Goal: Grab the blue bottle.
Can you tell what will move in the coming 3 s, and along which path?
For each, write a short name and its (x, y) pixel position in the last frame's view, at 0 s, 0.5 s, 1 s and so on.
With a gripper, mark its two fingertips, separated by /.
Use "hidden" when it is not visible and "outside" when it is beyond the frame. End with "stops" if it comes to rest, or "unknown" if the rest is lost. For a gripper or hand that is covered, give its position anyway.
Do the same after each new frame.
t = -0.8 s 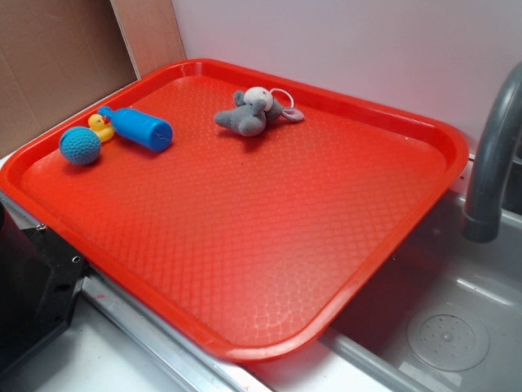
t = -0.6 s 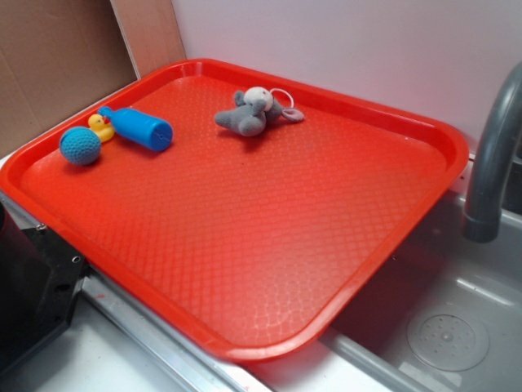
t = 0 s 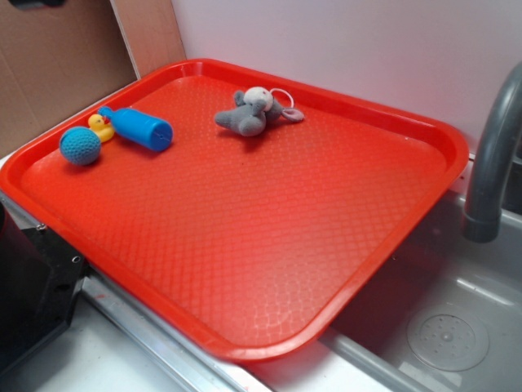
blue plastic bottle: (139, 128) (139, 128) (139, 128) (139, 128) (128, 110) (114, 87) (106, 73)
blue crocheted ball: (80, 145) (80, 145) (83, 146) (86, 147) (81, 148) (74, 150) (70, 151)
robot's right gripper: outside/(45, 3) (50, 75)/(119, 55) (98, 120)/(153, 94) (129, 151)/(176, 125) (133, 149)/(173, 130) (124, 109)/(174, 102) (95, 79)/(138, 86)

